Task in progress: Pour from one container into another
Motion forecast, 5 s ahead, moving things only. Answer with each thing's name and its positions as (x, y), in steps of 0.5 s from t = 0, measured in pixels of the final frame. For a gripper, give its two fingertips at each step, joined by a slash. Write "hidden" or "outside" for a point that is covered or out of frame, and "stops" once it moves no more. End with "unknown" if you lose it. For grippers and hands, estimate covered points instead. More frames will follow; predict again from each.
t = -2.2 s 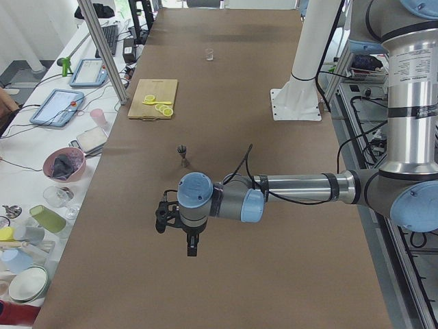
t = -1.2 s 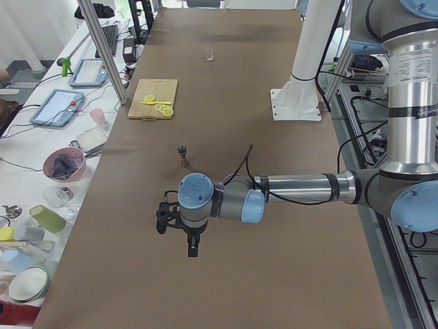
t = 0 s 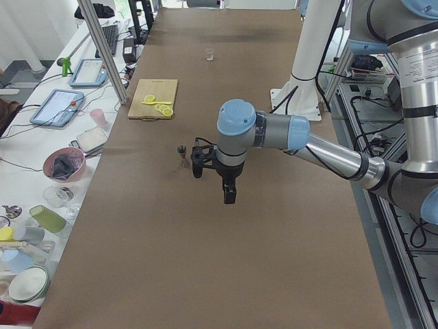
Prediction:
robot's left gripper: (226, 202)/(224, 178) (221, 186)/(217, 163) (210, 173)/(203, 152) (204, 168)/(196, 147) (205, 156)/(197, 136) (205, 148)/(197, 129) (203, 148)/(197, 131) (201, 148)/(198, 133) (192, 145)/(189, 131) (188, 146)/(186, 132) (194, 151)/(190, 137)
robot's right gripper: (219, 6)/(218, 2) (219, 10)/(218, 6) (226, 15)/(225, 12) (232, 19)/(229, 15) (231, 22)/(226, 18) (229, 25)/(222, 20) (228, 27)/(220, 22) (230, 33)/(222, 28) (229, 34)/(220, 29) (224, 34)/(215, 28) (222, 34)/(213, 29)

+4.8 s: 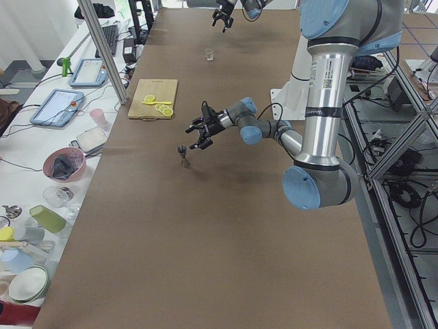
robot's left gripper: (192, 149)/(188, 135) (199, 155)/(194, 141) (198, 161)/(193, 147) (194, 161)/(189, 147) (193, 163)/(189, 150) (192, 165)/(188, 151) (192, 166)/(187, 153) (191, 167)/(186, 154) (189, 165)/(185, 153) (187, 166)/(183, 153) (186, 165)/(181, 154)
robot's right gripper: (223, 34)/(214, 28) (220, 36)/(212, 32) (223, 42)/(214, 39) (227, 44)/(216, 41) (222, 44)/(211, 41) (220, 45)/(209, 42) (217, 47)/(205, 45) (215, 48)/(203, 45) (215, 48)/(204, 46) stops

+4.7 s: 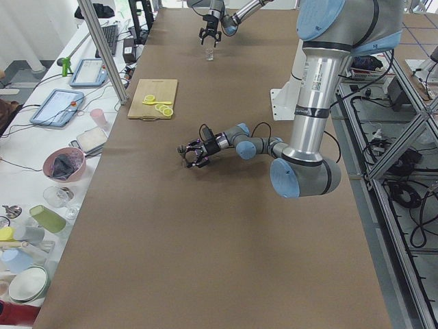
small clear glass cup: (209, 55) (209, 55) (209, 55) (209, 55) (209, 55) (209, 55) (209, 55) (209, 55) (209, 55) (206, 51) (202, 46)
robot's left gripper: (187, 166)/(182, 154) (185, 165)/(181, 154) (184, 165)/(180, 155) (183, 166)/(180, 157) (182, 165)/(179, 156) (181, 163)/(177, 154) stops
robot's right gripper: (215, 49)/(203, 47) (217, 52)/(206, 50) (217, 53)/(205, 51) (216, 54)/(204, 52) (216, 55)/(204, 52) (215, 56)/(203, 54) (215, 57)/(203, 54) (212, 58)/(204, 56) (212, 58)/(205, 57) (211, 57)/(204, 56) (205, 50)/(198, 48)

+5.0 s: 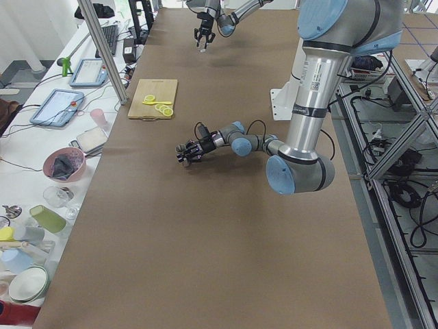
steel jigger: (183, 156) (180, 154) (178, 152) (177, 150) (177, 144) (178, 131) (181, 114) (188, 100) (199, 92) (209, 84) (214, 81)
small clear glass cup: (202, 47) (197, 37) (194, 30) (193, 28) (193, 27) (197, 27) (200, 28) (201, 28) (202, 29) (203, 29) (206, 36)
robot's left gripper: (179, 161)/(177, 157) (177, 159)/(176, 156) (174, 157)/(173, 154) (173, 156)/(172, 153) (175, 152)/(174, 149) (174, 139)/(174, 136) (175, 117)/(176, 114) (188, 100)/(190, 98) (199, 89)/(201, 87) (205, 86)/(208, 84) (209, 83)/(212, 82)
robot's right gripper: (205, 50)/(199, 48) (200, 38)/(193, 37) (197, 33)/(190, 31) (196, 32)/(189, 30) (196, 30)/(189, 28) (201, 30)/(194, 29) (204, 31)/(196, 30) (205, 31)/(197, 30) (202, 29)/(195, 27) (206, 33)/(198, 30) (209, 41)/(201, 39)

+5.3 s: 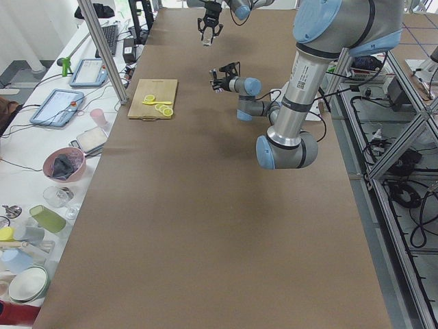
steel jigger: (216, 80) (218, 78) (219, 75) (219, 72) (220, 71) (222, 69) stops
small clear glass cup: (207, 40) (210, 43) (213, 46) (215, 48) (216, 48) (217, 48) (218, 48) (219, 48) stops
robot's left gripper: (212, 83)/(215, 82) (215, 81)/(218, 80) (215, 76)/(218, 75) (216, 73)/(219, 72) (218, 71)/(221, 70) stops
robot's right gripper: (211, 45)/(203, 43) (215, 49)/(206, 47) (217, 50)/(209, 50) (220, 53)/(212, 53) (220, 53)/(212, 53) (221, 52)/(213, 52) (222, 52)/(215, 52) (223, 53)/(216, 54) stops

